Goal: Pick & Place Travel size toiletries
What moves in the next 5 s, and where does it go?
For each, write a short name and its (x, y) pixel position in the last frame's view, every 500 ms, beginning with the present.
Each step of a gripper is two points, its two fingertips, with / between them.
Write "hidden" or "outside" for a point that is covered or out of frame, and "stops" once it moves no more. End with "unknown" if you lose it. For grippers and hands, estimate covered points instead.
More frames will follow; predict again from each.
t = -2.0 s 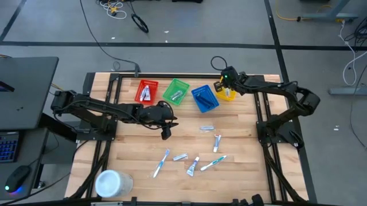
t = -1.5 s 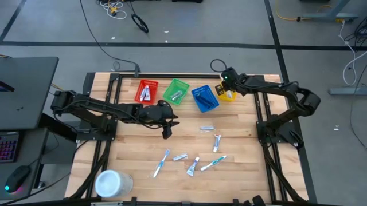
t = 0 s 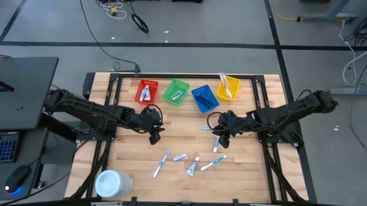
robot's right gripper: (213, 133)/(214, 129) (218, 138)/(220, 133) (220, 136)/(223, 131) (218, 136)/(221, 132) (217, 139)/(219, 135) (216, 137)/(219, 134) (216, 140)/(219, 138) (215, 141)/(218, 138) (216, 141)/(218, 140) (214, 140)/(215, 139) (212, 137)/(212, 137)

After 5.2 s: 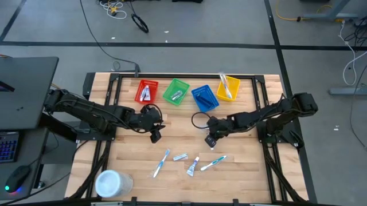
small toothpaste tube: (210, 141) (194, 127) (186, 117) (185, 114) (185, 111) (185, 109) (183, 107) (179, 103) (162, 90) (152, 89) (151, 93)
robot's left gripper: (163, 122)/(165, 126) (165, 116)/(168, 121) (179, 120)/(180, 125) (182, 116)/(184, 123) (183, 112)/(185, 119) (184, 114)/(185, 118) (184, 114)/(185, 117) (177, 108)/(178, 110) (155, 93)/(157, 95) (149, 96)/(151, 98) (147, 99)/(150, 101)
robot's right gripper: (208, 136)/(208, 136) (191, 121)/(191, 121) (187, 110)/(187, 110) (187, 109)/(187, 109) (187, 106)/(187, 106) (187, 106)/(187, 106) (187, 107)/(187, 106) (190, 116)/(191, 112) (193, 121)/(195, 118) stops

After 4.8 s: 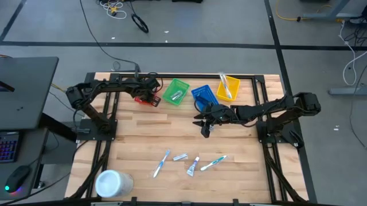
small wrapped gray packet: (180, 157) (180, 157) (180, 157) (180, 157) (180, 157) (180, 157) (180, 158) (180, 158) (178, 141) (175, 104) (172, 87)
robot's left gripper: (148, 98)/(150, 99) (146, 99)/(150, 102) (148, 95)/(152, 98) (159, 108)/(161, 113) (176, 139)/(177, 144) (179, 151)/(179, 157) (179, 156)/(179, 162) (178, 157)/(178, 161) (178, 143)/(179, 145) (173, 102)/(175, 104) (171, 86)/(172, 87)
robot's right gripper: (193, 122)/(194, 118) (193, 123)/(195, 117) (197, 127)/(199, 121) stops

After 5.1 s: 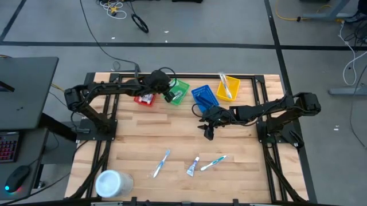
small toothpaste tube: (193, 167) (193, 167) (193, 167) (193, 167) (193, 167) (193, 167) (193, 166) (190, 167) (190, 166) (187, 157) (184, 145)
small wrapped gray packet: (171, 85) (175, 89) (175, 91) (177, 96) stops
teal and white toothbrush: (213, 163) (213, 163) (213, 163) (213, 163) (213, 163) (213, 163) (213, 161) (209, 163) (208, 163) (213, 143) (220, 118)
robot's left gripper: (171, 86)/(172, 87) (174, 90)/(175, 92) (173, 92)/(175, 94) (173, 91)/(175, 94) (177, 96)/(179, 99) (174, 123)/(176, 126) (174, 128)/(175, 132) (174, 128)/(176, 132) stops
robot's right gripper: (198, 127)/(200, 121) (197, 127)/(199, 121) (197, 127)/(198, 121) (204, 138)/(205, 132) (208, 153)/(209, 146) (218, 170)/(218, 164) (219, 165)/(218, 159) (212, 165)/(212, 160) (215, 161)/(214, 156) (214, 156)/(214, 155) (222, 133)/(222, 133)

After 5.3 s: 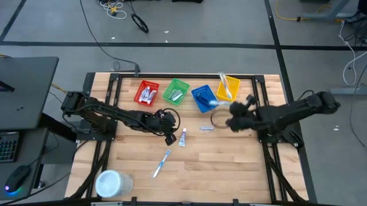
small toothpaste tube: (182, 138) (182, 138) (182, 138) (182, 138) (182, 138) (182, 138) (182, 138) (184, 138) (186, 138) (188, 137) (182, 128)
teal and white toothbrush: (224, 103) (224, 97) (225, 90) (226, 85) stops
robot's left gripper: (175, 126)/(177, 129) (175, 126)/(177, 129) (175, 125)/(177, 129) (175, 125)/(177, 129) (175, 126)/(177, 129) (175, 126)/(177, 129) (181, 133)/(183, 136) (181, 134)/(185, 139) (181, 135)/(186, 140) (182, 136)/(184, 141) (183, 139)/(183, 139)
robot's right gripper: (231, 105)/(231, 105) (234, 88)/(234, 88) (230, 87)/(230, 87) (228, 89)/(230, 89) (227, 90)/(229, 90) (228, 89)/(231, 88) (212, 105)/(213, 103) (210, 104)/(211, 101) (210, 105)/(211, 103) (209, 108)/(210, 106) (208, 110)/(209, 108)

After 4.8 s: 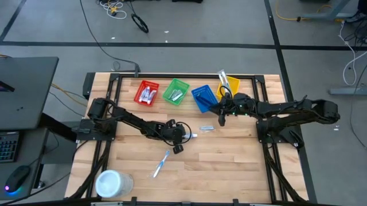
small toothpaste tube: (188, 136) (175, 117) (167, 105) hidden hidden hidden hidden hidden hidden (149, 94) (149, 94)
small wrapped gray packet: (207, 128) (207, 128) (207, 128) (207, 128) (207, 128) (207, 128) (207, 128) (207, 128) (208, 127) (208, 127) (198, 122)
robot's left gripper: (183, 138)/(184, 140) (179, 134)/(179, 134) (154, 101)/(154, 101) (143, 94)/(143, 94) (144, 97)/(145, 97) (143, 96)/(145, 97) (153, 91)/(156, 93) (171, 110)/(173, 112) (172, 115)/(174, 118) (172, 115)/(174, 118) (177, 115)/(179, 119)
robot's right gripper: (209, 110)/(209, 107) (209, 111)/(209, 108) (209, 111)/(210, 109) (209, 111)/(210, 109) (209, 111)/(210, 109) (209, 111)/(210, 109) (209, 112)/(210, 110) (207, 121)/(207, 118) (206, 130)/(206, 125) (210, 131)/(210, 127) (197, 127)/(198, 125)

